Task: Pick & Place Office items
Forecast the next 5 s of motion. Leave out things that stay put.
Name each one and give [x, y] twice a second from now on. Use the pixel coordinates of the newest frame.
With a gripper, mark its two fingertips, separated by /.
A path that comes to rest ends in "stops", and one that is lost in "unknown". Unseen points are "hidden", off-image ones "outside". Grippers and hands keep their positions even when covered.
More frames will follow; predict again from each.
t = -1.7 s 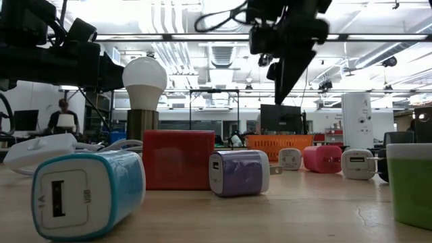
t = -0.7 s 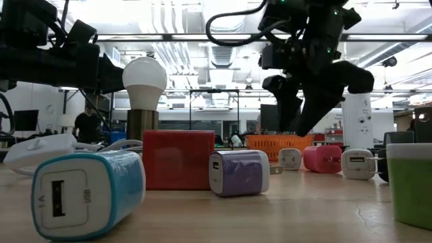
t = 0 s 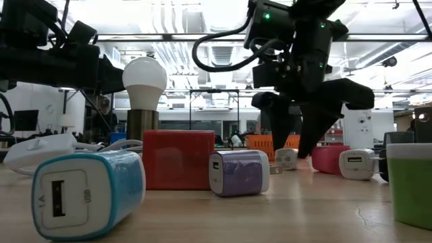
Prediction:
small white USB charger: [286, 159] [286, 159] [287, 159] [264, 136] [268, 132] [281, 135] [292, 138] hidden hidden hidden hidden
robot's right gripper: [301, 157]/[279, 153] [300, 158]/[280, 155] [298, 171]/[286, 169] [267, 144]/[259, 141] [271, 120]/[268, 117] [289, 137]/[286, 136] [291, 142]/[287, 140] [281, 131]/[276, 128] [248, 113]/[245, 112] [226, 137]/[223, 136] [218, 137]/[215, 139]

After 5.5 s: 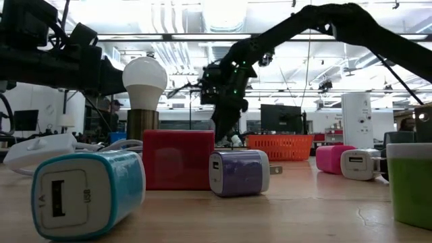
pink USB charger: [335, 159] [335, 159] [335, 159] [335, 159] [335, 159] [335, 159] [334, 158] [329, 158] [307, 150] [273, 126] [266, 117]
robot's right gripper: [218, 139]/[215, 141] [205, 122]/[205, 122] [249, 126]/[249, 126] [313, 115]/[312, 115] [337, 126]/[328, 130] [347, 131]/[327, 138] [352, 161]/[329, 162] [337, 158]/[325, 158] [316, 155]/[307, 153] [266, 122]/[264, 119] [263, 112]/[264, 108]

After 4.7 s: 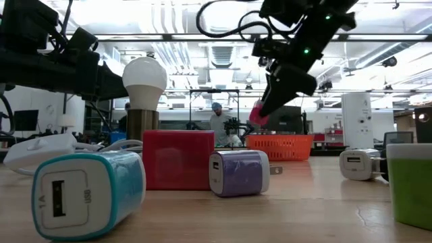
pink USB charger: [261, 113] [270, 119] [279, 125] [289, 132] [290, 135] [290, 135] hidden hidden hidden hidden hidden
robot's right gripper: [261, 115]/[260, 112] [267, 116]/[268, 113] [279, 126]/[280, 125] [288, 135]/[289, 134] [290, 137]/[291, 135] [288, 137]/[290, 134] [287, 133]/[287, 130] [311, 115]/[300, 115] [357, 127]/[327, 127] [381, 151]/[344, 149] [394, 172]/[351, 167]

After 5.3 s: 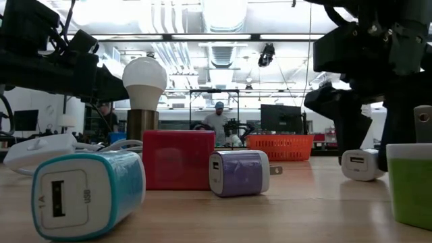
white and silver USB charger: [363, 165] [354, 161] [286, 116] [261, 55] [246, 69] [240, 94] [252, 119] [265, 131] [267, 135] hidden hidden
robot's right gripper: [384, 171]/[348, 167] [359, 165]/[341, 162] [286, 118]/[273, 117] [259, 49]/[245, 55] [248, 62]/[239, 66] [231, 96]/[233, 96] [248, 116]/[252, 115] [259, 137]/[263, 135] [257, 137]/[261, 136] [255, 136]/[262, 134] [242, 122]/[249, 120]

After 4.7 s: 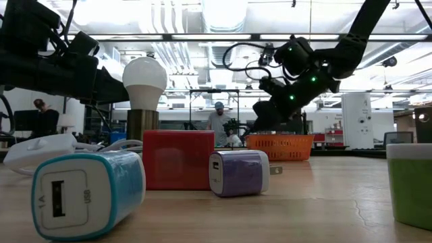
robot's right gripper: [251, 131]/[258, 129] [238, 118]/[242, 117] [259, 113]/[253, 115] [327, 95]/[308, 107] [395, 109]/[366, 124] outside/[399, 126] outside/[406, 141] outside/[417, 151] outside/[422, 167] outside/[419, 179] outside/[420, 184]

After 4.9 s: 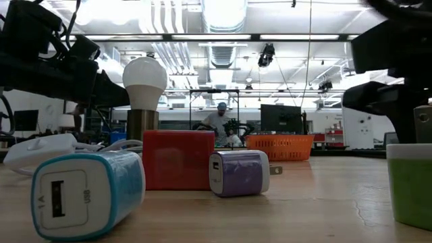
glossy black USB charger: hidden [362, 140] [287, 106] [272, 91] [266, 93] [267, 105] [266, 118] [271, 128] [276, 133] [281, 137] hidden
robot's right gripper: outside/[431, 187] [360, 155]/[338, 150] [276, 94]/[261, 96] [267, 89]/[257, 91] [255, 90]/[252, 91] [256, 104]/[258, 104] [256, 120]/[258, 120] [262, 131]/[264, 130] [267, 136]/[269, 135] [274, 141]/[275, 140] [276, 143]/[277, 142]

